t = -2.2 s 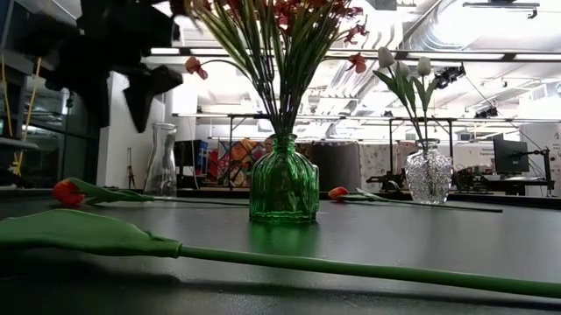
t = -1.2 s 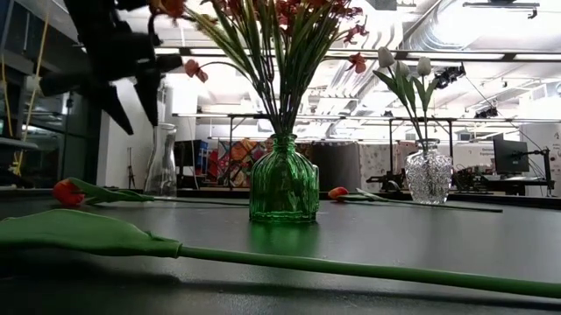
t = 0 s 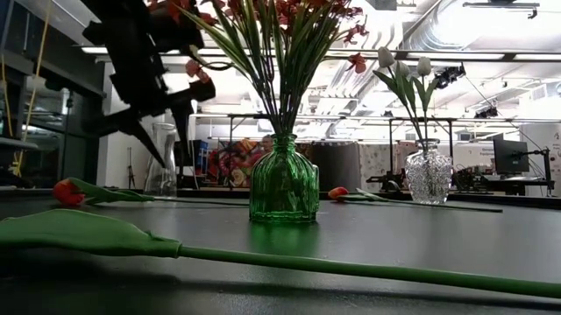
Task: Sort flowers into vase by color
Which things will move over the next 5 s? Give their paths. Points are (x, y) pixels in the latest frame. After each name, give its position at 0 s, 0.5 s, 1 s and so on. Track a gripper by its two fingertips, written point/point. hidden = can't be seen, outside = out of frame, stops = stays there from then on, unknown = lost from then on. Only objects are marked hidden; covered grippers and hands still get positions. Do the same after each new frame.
orange tulip with green stem: (140, 196) (140, 196) (140, 196) (140, 196) (133, 197) (164, 158) (182, 128) (194, 101) (215, 58) (180, 48) (145, 38)
tall clear glass vase: (161, 164) (161, 164) (161, 164) (161, 164) (161, 164) (161, 164) (145, 163) (124, 162) stops
left gripper: (164, 167)/(187, 157) (167, 192)/(188, 185) (167, 198)/(188, 192) (167, 205)/(186, 200) (169, 207)/(181, 204) (174, 173)/(183, 171) (179, 142)/(186, 140) (183, 113)/(188, 111) (211, 65)/(215, 61) (177, 56)/(181, 53) (143, 48)/(146, 45)

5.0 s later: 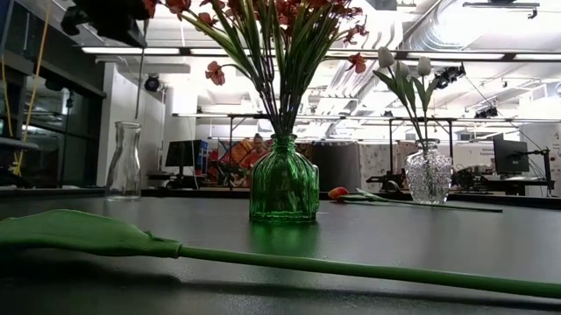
orange tulip with green stem: (145, 38) (134, 65) (131, 94) (133, 113) (142, 119) stops
orange tulip with green stem: (250, 256) (250, 256) (250, 256) (250, 256) (250, 256) (250, 256) (250, 256) (250, 256) (254, 254) (260, 250) hidden
left gripper: (143, 48)/(146, 45) (134, 70)/(138, 67) (128, 76)/(138, 71) (120, 41)/(135, 32) (117, 10)/(128, 0) outside outside outside outside outside outside
right gripper: outside outside outside outside outside outside outside (195, 87)/(235, 70) (172, 144)/(208, 131) (143, 216)/(175, 208) outside

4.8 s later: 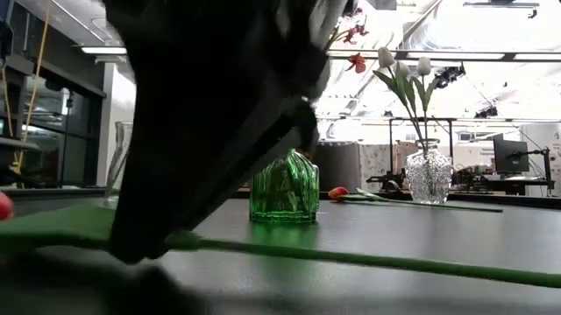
orange tulip with green stem: (263, 249) hidden hidden hidden (177, 22) (182, 25) (181, 35) (175, 44) (170, 48) (155, 68) (141, 88)
right gripper: (125, 259)/(155, 254) outside outside outside (179, 9)/(183, 6) (182, 17)/(186, 14) (182, 26)/(186, 23) (179, 33)/(183, 30) (170, 40)/(175, 36) (154, 56)/(159, 53) (137, 72)/(142, 69)

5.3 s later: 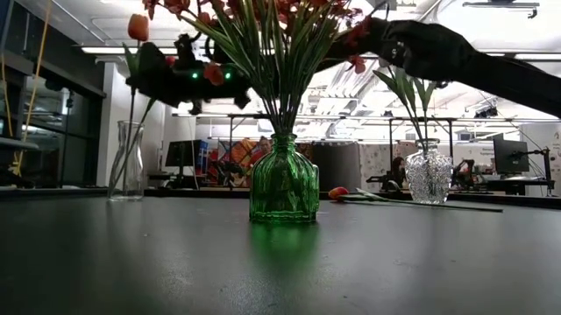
orange tulip with green stem: (407, 201) (407, 201) (407, 201) (407, 201) (407, 201) (407, 201) (407, 201) (399, 196) (393, 119) (392, 45) hidden
right gripper: (127, 82)/(132, 79) (175, 58)/(182, 49) (203, 44)/(212, 31) outside outside (372, 202)/(396, 200) (369, 202)/(396, 200) (375, 197)/(390, 196) (384, 122)/(390, 120) (388, 50)/(394, 47) outside

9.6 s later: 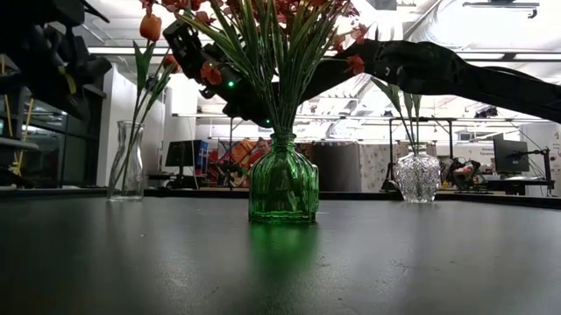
orange tulip with green stem: (139, 99) (140, 99) (140, 99) (142, 100) (148, 103) (152, 105) (148, 104) stops
orange tulip with green stem: (168, 57) (168, 58) (168, 60) (170, 61) (170, 61) (168, 63) (163, 68) (163, 77) (158, 91) (154, 101) (153, 107)
left gripper: (83, 120)/(89, 117) (99, 126)/(104, 123) (115, 131)/(119, 129) (123, 130)/(127, 127) (127, 130)/(131, 127) (129, 128)/(134, 125) (129, 123)/(134, 120) (126, 109)/(131, 107) (115, 60)/(119, 57) (113, 23)/(117, 20) outside
right gripper: (168, 45)/(173, 42) (168, 46)/(173, 43) (168, 47)/(173, 44) (170, 49)/(175, 45) (171, 49)/(175, 45) (167, 49)/(172, 46) (162, 50)/(167, 46) (159, 50)/(164, 46) (153, 55)/(158, 53) (146, 58)/(160, 68) (168, 61)/(177, 74)

